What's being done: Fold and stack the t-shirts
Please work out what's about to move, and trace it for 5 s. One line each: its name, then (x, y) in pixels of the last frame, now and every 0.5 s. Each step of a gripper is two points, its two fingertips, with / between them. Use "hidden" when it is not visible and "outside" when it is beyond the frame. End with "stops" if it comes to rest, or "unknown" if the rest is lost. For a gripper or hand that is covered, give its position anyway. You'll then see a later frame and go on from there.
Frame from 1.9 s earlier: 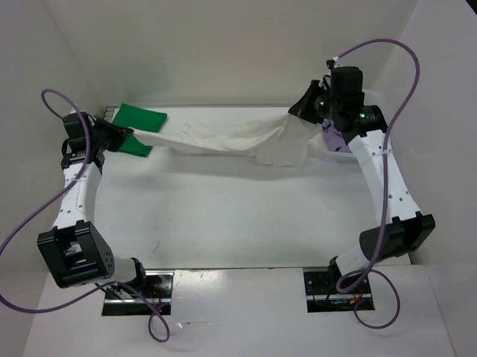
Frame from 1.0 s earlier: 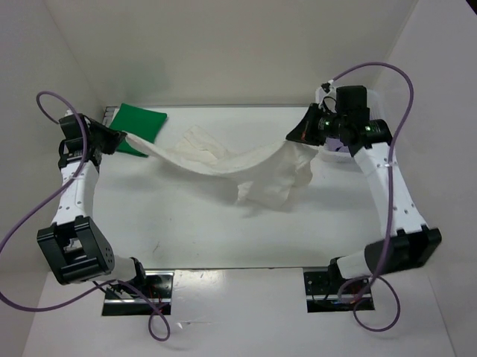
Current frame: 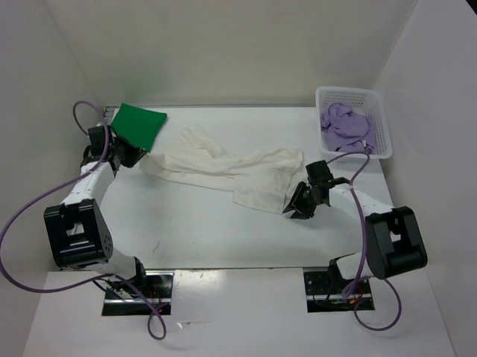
white t-shirt: (233, 171) (241, 159) (250, 147) (259, 135) (249, 136) (239, 136) (228, 137) (226, 160) (226, 161) (226, 156) (226, 151)
robot's left gripper: (145, 152)/(145, 152) (148, 155)/(148, 155) (155, 151)/(155, 151) (102, 59)/(102, 59) (138, 110)/(138, 110) (97, 41)/(97, 41) (129, 133)/(129, 133) (142, 194)/(142, 194) (139, 177)/(139, 177) (141, 164)/(141, 164) (143, 161)/(145, 158)
robot's right gripper: (284, 211)/(290, 216) (279, 208)/(280, 209) (281, 169)/(281, 169) (353, 61)/(353, 61) (286, 69)/(286, 69) (341, 8)/(341, 8) (301, 148)/(301, 148) (300, 212)/(300, 212) (297, 193)/(297, 193) (292, 150)/(292, 150) (292, 138)/(292, 138)

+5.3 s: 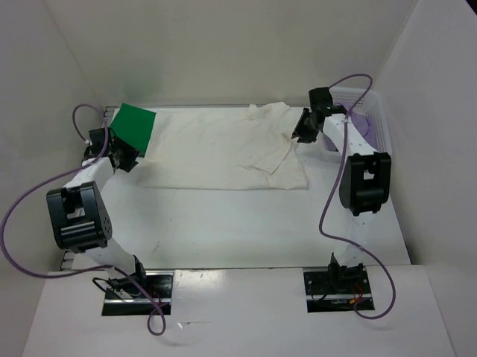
white t-shirt: (226, 149) (226, 149) (226, 149) (225, 150) (224, 151) (223, 153) (229, 161) (236, 169) (241, 177) stops
robot's left gripper: (137, 161)/(142, 153) (141, 187)/(144, 181) (145, 187)/(147, 183) (145, 186)/(145, 186) (142, 190)/(142, 190) (143, 190)/(143, 190) (145, 191)/(145, 191) (144, 199)/(144, 199) (155, 217)/(156, 214) (153, 197)/(158, 189) (180, 192)/(184, 188)
robot's right gripper: (293, 138)/(297, 141) (300, 182)/(305, 186) (299, 180)/(305, 186) (305, 185)/(305, 185) (317, 190)/(320, 194) (298, 185)/(303, 191) (308, 185)/(308, 185) (317, 202)/(317, 202) (326, 205)/(331, 210) (307, 213)/(307, 213) (286, 214)/(293, 218)

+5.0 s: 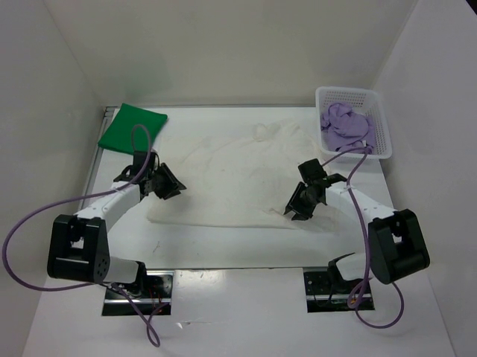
robot's left gripper: (180, 191)/(185, 187) (176, 192)/(181, 188) (173, 195)/(177, 190) (171, 194)/(175, 190) (171, 193)/(175, 189) (171, 196)/(176, 191) (171, 197)/(176, 193) (170, 196)/(175, 192) (194, 198)/(199, 196) (197, 213)/(201, 211) (181, 206)/(184, 203)
robot's right gripper: (285, 214)/(292, 218) (288, 213)/(292, 217) (287, 214)/(291, 217) (289, 216)/(294, 220) (291, 221)/(292, 222) (291, 219)/(292, 220) (288, 206)/(288, 206) (279, 190)/(280, 190) (281, 192)/(281, 192) (269, 188)/(269, 188) (271, 187)/(272, 187)

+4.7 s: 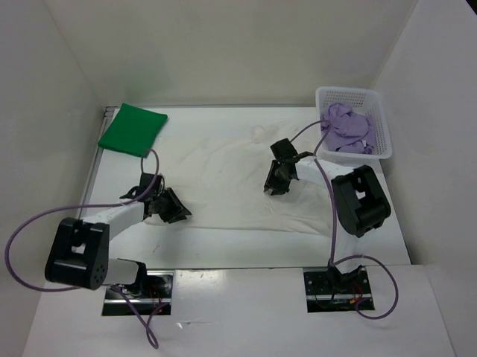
white t-shirt: (241, 181) (241, 181) (241, 182) (239, 186) (238, 189) stops
robot's left gripper: (186, 216)/(190, 213) (192, 212)/(194, 211) (188, 231)/(191, 229) (189, 223)/(190, 222) (163, 142)/(169, 136) (157, 136)/(164, 132) (161, 139)/(163, 138) (165, 139)/(165, 139) (166, 140)/(166, 140) (168, 142)/(168, 142) (167, 145)/(167, 145)
robot's right gripper: (266, 190)/(271, 193) (264, 210)/(264, 210) (261, 225)/(261, 225) (259, 234)/(260, 235) (265, 191)/(265, 191) (275, 167)/(277, 168) (276, 129)/(284, 133) (278, 122)/(289, 126) (282, 131)/(291, 133) (285, 136)/(285, 136) (283, 163)/(292, 165)

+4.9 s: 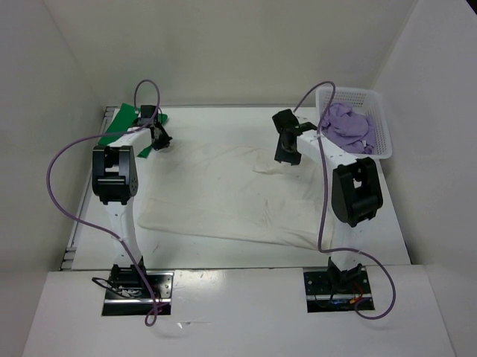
robot's left gripper: (167, 145)/(167, 145) (167, 145)/(167, 145) (166, 146)/(166, 146) (166, 147)/(166, 147) (166, 147)/(166, 147) (167, 147)/(167, 147) (167, 147)/(167, 147) (167, 147)/(167, 147) (166, 146)/(166, 146) (156, 140)/(156, 140) (151, 143)/(151, 143)
robot's right gripper: (282, 161)/(291, 163) (289, 156)/(297, 159) (295, 180)/(299, 182) (294, 178)/(298, 180) (295, 182)/(299, 185) (295, 185)/(299, 187) (296, 181)/(299, 183) (297, 180)/(300, 182) (297, 178)/(297, 178) (290, 141)/(290, 141) (302, 161)/(302, 161)

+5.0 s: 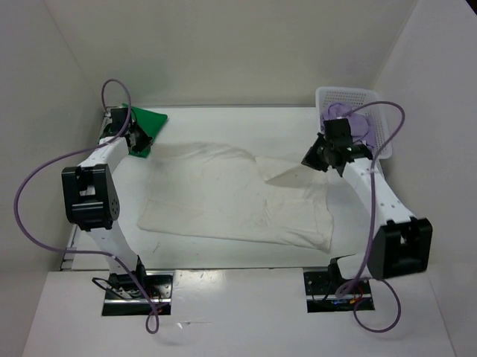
white t-shirt: (237, 195) (236, 203) (236, 210) (236, 210) (236, 210) (235, 209) (237, 201) stops
robot's left gripper: (150, 143)/(150, 143) (136, 158)/(136, 158) (132, 188)/(139, 179) (184, 177)/(187, 175) (207, 185)/(211, 184) (201, 180)/(204, 177) (184, 173)/(187, 170) (172, 161)/(176, 157) (214, 195)/(218, 193) (230, 204)/(235, 202) (242, 203)/(247, 201)
robot's right gripper: (303, 162)/(303, 162) (309, 198)/(309, 198) (306, 222)/(307, 224) (287, 217)/(287, 217) (310, 190)/(317, 196) (319, 189)/(321, 191) (321, 168)/(321, 168) (312, 161)/(313, 162) (261, 207)/(273, 208) (270, 211)/(270, 211) (281, 197)/(290, 201)

